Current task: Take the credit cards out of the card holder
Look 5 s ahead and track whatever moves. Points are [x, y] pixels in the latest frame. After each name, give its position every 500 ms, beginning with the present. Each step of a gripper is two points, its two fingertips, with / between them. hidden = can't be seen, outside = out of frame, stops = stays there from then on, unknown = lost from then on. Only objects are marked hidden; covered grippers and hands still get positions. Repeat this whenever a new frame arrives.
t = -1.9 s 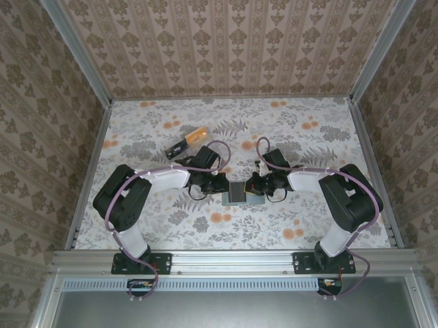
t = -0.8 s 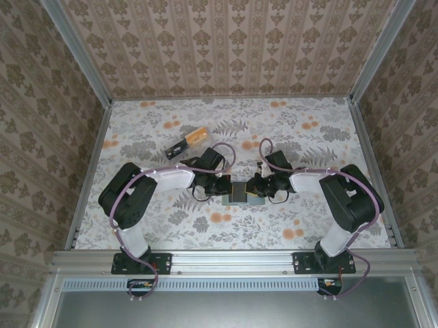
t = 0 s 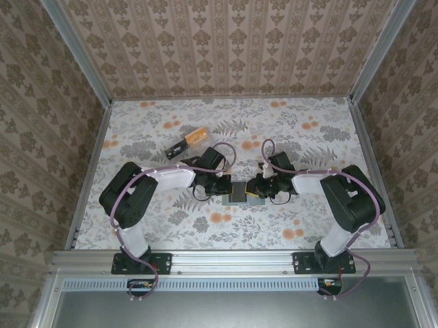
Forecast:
first black credit card: [239, 192] [243, 192] [247, 191] [246, 191] [249, 191] [249, 183] [247, 169] [244, 155] [226, 155] [208, 155] [190, 153]
robot's left gripper: [230, 193]/[230, 193] [230, 193]/[230, 193] [230, 192]/[230, 192] [230, 192]/[230, 192] [230, 192]/[230, 192] [228, 191]/[228, 191] [226, 165]/[233, 161] [235, 157]/[238, 154] [237, 153]/[237, 153] [222, 156]/[222, 156] [185, 151]/[185, 151]
robot's right gripper: [245, 191]/[247, 192] [246, 191]/[246, 191] [254, 192]/[254, 192] [251, 189]/[253, 191] [251, 190]/[251, 191] [261, 188]/[261, 188] [259, 168]/[259, 168] [250, 155]/[251, 155] [249, 154]/[250, 154] [246, 156]/[257, 163] [247, 160]/[260, 165]

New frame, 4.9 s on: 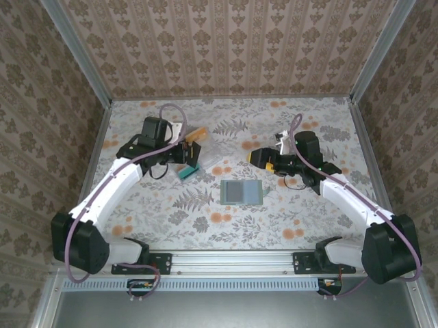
first black credit card: [193, 154] [178, 148] stops
robot's left gripper: [191, 152]/[191, 152] [173, 147]/[173, 148] [176, 149]/[176, 149] [176, 147]/[176, 147] [174, 145]/[177, 149] [172, 143]/[176, 148] [151, 122]/[174, 136] [138, 149]/[160, 147] [181, 176]/[192, 172] [218, 186]/[225, 184] [224, 189]/[230, 187]
robot's right gripper: [247, 159]/[260, 164] [247, 161]/[261, 165] [247, 162]/[262, 166] [247, 162]/[262, 166] [247, 162]/[262, 166] [247, 162]/[262, 166] [236, 168]/[252, 170] [233, 177]/[246, 177] [248, 187]/[253, 187] [253, 192]/[257, 192] [252, 192]/[257, 192]

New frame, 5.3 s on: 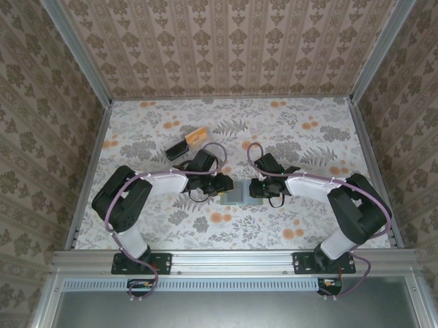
robot's left gripper: [227, 191]/[232, 188] [230, 191]/[238, 188] [225, 190]/[233, 188] [226, 192]/[234, 189] [229, 192]/[240, 188] [232, 190]/[244, 187] [249, 186]/[259, 184] [236, 184]/[242, 183] [225, 189]/[225, 189] [229, 192]/[229, 192] [228, 192]/[228, 192]
robot's right gripper: [252, 192]/[257, 192] [252, 192]/[256, 192] [252, 192]/[256, 192] [252, 192]/[256, 192] [252, 192]/[256, 192] [251, 192]/[257, 192] [264, 185]/[273, 186] [257, 188]/[263, 189] [243, 190]/[246, 191] stops

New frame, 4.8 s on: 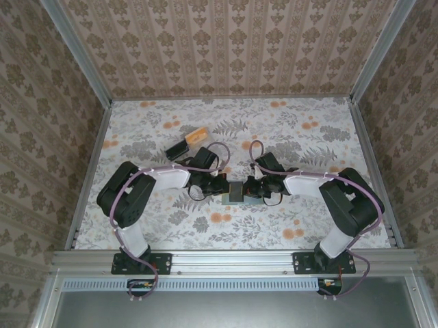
second black credit card: [236, 191] [240, 190] [244, 190] [250, 189] [246, 176] [241, 162] [239, 155] [237, 154] [208, 151] [182, 153] [178, 152]
robot's left gripper: [228, 192]/[229, 192] [227, 191]/[227, 191] [227, 191]/[228, 191] [227, 191]/[227, 191] [225, 179]/[235, 175] [229, 158]/[234, 153] [231, 155]/[233, 153] [232, 152]/[232, 152] [207, 150]/[207, 150] [179, 147]/[179, 147] [178, 147]/[178, 147]
robot's right gripper: [243, 193]/[243, 193] [246, 191]/[247, 191] [243, 191]/[245, 192] [255, 190]/[256, 190] [258, 181]/[258, 181] [246, 162]/[246, 162] [245, 155]/[245, 155] [244, 154]/[248, 158] [244, 156]/[255, 164] [247, 158]/[259, 165] [247, 160]/[261, 167]

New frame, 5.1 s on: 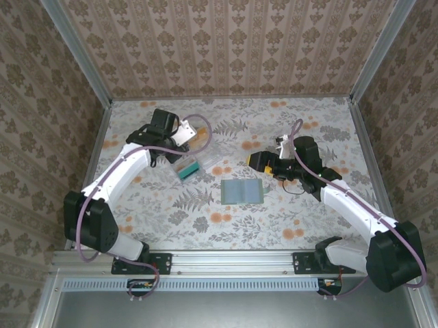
robot's left gripper: [178, 147]/[178, 147] [178, 146]/[178, 147] [176, 146]/[178, 148] [171, 142]/[177, 149] [161, 128]/[185, 139] [168, 152]/[185, 150] [195, 177]/[208, 173] [214, 186]/[222, 182] [219, 190]/[226, 187] stops
robot's right gripper: [247, 161]/[261, 167] [247, 163]/[260, 169] [246, 162]/[260, 169] [246, 163]/[260, 169] [244, 164]/[260, 169] [249, 176]/[255, 177] [260, 192]/[266, 193] [259, 196]/[262, 196] stops

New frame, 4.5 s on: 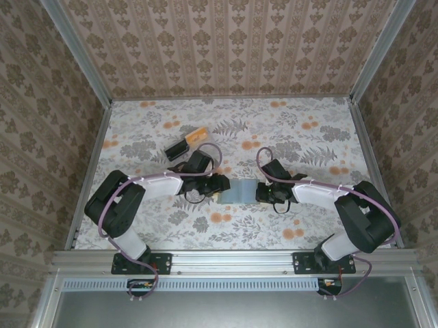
robot's left gripper: [222, 190]/[229, 188] [221, 191]/[228, 188] [220, 191]/[227, 188] [221, 193]/[228, 190] [226, 189]/[236, 186] [227, 188]/[238, 186] [221, 186]/[230, 184] [220, 189]/[224, 189] [220, 192]/[224, 191] stops
robot's right gripper: [258, 197]/[261, 197] [258, 197]/[260, 197] [258, 197]/[260, 197] [258, 197]/[260, 197] [258, 197]/[260, 197] [256, 196]/[261, 197] [257, 188]/[264, 189] [240, 188]/[243, 189] [236, 191]/[238, 191] stops

